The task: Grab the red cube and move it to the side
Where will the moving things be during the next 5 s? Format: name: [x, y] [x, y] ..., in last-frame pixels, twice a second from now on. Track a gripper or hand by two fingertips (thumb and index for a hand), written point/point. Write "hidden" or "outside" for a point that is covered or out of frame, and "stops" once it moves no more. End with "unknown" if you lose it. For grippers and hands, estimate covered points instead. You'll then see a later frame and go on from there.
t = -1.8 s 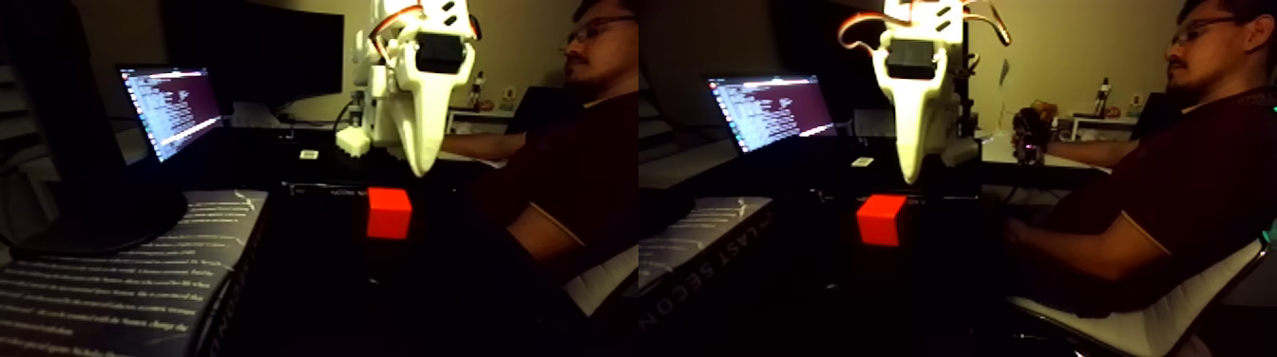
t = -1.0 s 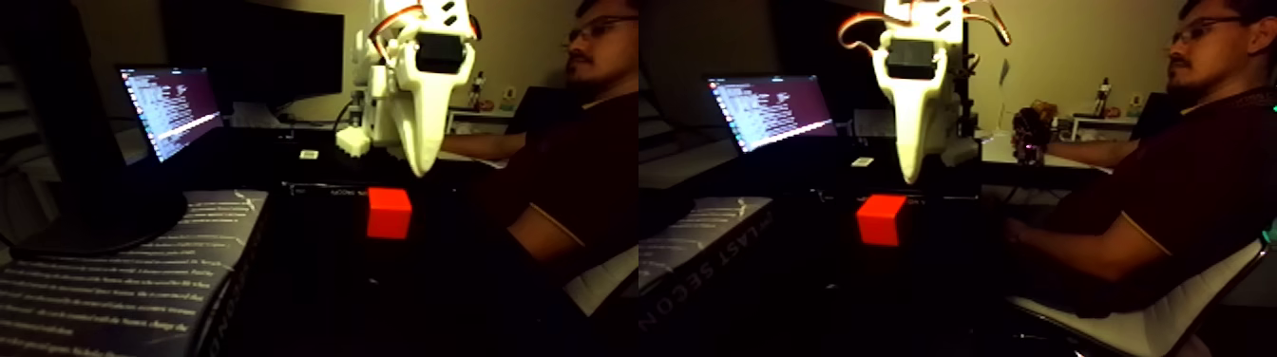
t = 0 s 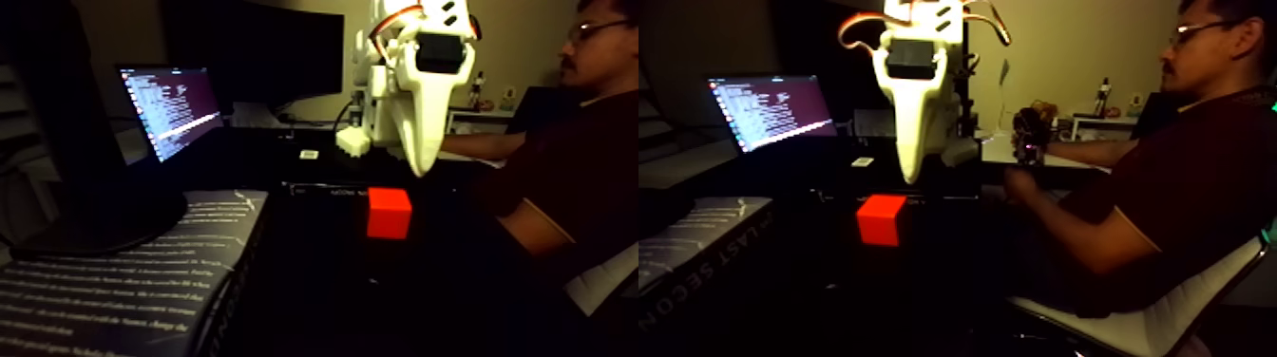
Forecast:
white gripper: [417, 172]/[423, 174] [417, 172]/[423, 174] [417, 172]/[423, 174] [418, 152]/[427, 153] [410, 146]/[429, 146] [395, 156]/[428, 158] [380, 166]/[427, 169] [369, 171]/[458, 176] [357, 188]/[464, 193] [351, 203]/[448, 211] [348, 209]/[421, 219]
hand on the left: [1016, 172]/[1004, 174] [1024, 146]/[1012, 146] [1028, 134]/[1016, 136] [1031, 128]/[1019, 128] [1033, 117]/[1021, 118] [1032, 107]/[1020, 109] [1032, 96]/[1020, 100] stops
hand on the right: [1040, 146]/[1026, 146] [1040, 146]/[1027, 147] [1040, 146]/[1028, 148] [1040, 135]/[1028, 134] [1040, 125]/[1028, 123] [1041, 120]/[1029, 119] [1041, 115]/[1030, 115] [1042, 116]/[1028, 116] [1039, 121]/[1025, 124] stops

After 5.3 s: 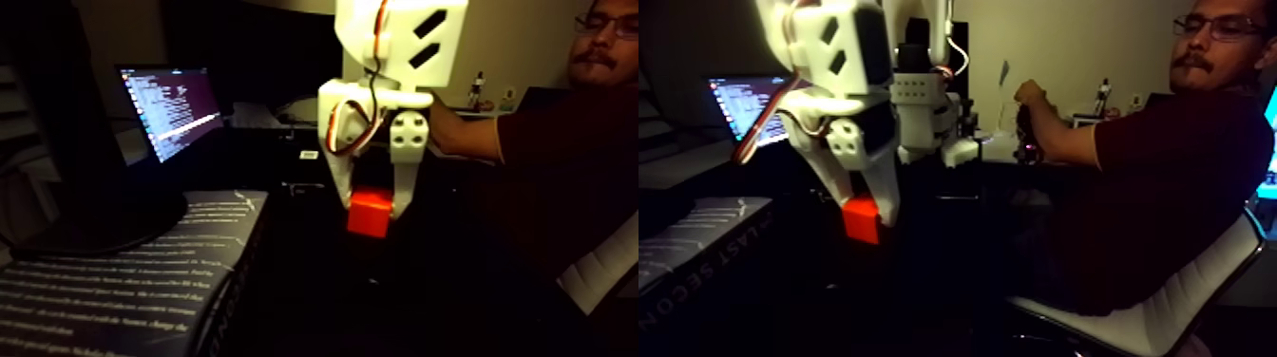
red cube: [369, 215] [378, 180] [385, 94] [303, 125] [222, 155] [198, 183] [193, 204] [189, 213] stops
white gripper: [347, 209]/[397, 217] [354, 172]/[402, 184] [361, 94]/[415, 104] [291, 129]/[314, 137] [221, 164]/[214, 171] [200, 190]/[182, 199] [202, 195]/[169, 220] [239, 156]/[229, 183] [294, 97]/[342, 107] [381, 92]/[451, 100] [419, 144]/[431, 142]
hand on the left: [1030, 88]/[1018, 92] [1032, 94]/[1020, 98] [1032, 96]/[1020, 98] [1032, 93]/[1020, 96] [1033, 90]/[1021, 94] [1034, 90]/[1022, 93] [1034, 90]/[1022, 92] [1032, 90]/[1020, 94] [1030, 92]/[1016, 97] [1032, 106]/[1018, 108] [1036, 130]/[1024, 132]
hand on the right: [1038, 128]/[1028, 132] [1040, 117]/[1030, 118] [1042, 100]/[1034, 92] [1042, 111]/[1034, 107] [1043, 121]/[1034, 123] [1044, 128]/[1034, 130] [1044, 130]/[1031, 132] [1043, 121]/[1030, 120] [1042, 107]/[1031, 101] [1044, 110]/[1032, 102] [1044, 132]/[1032, 128]

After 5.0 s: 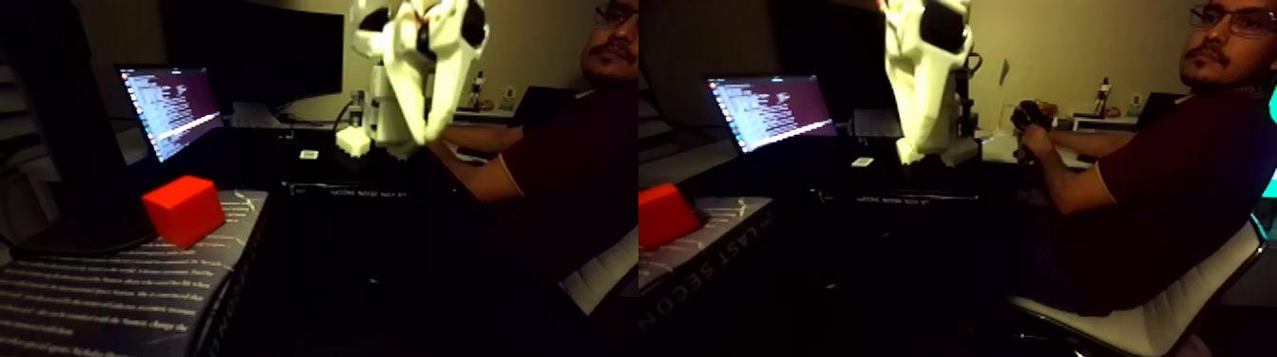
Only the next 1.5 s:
white gripper: [419, 144]/[431, 142] [427, 172]/[433, 176] stops
hand on the left: [1036, 130]/[1024, 132] [1030, 138]/[1018, 140] [1004, 154]/[992, 159] [978, 170]/[966, 178]

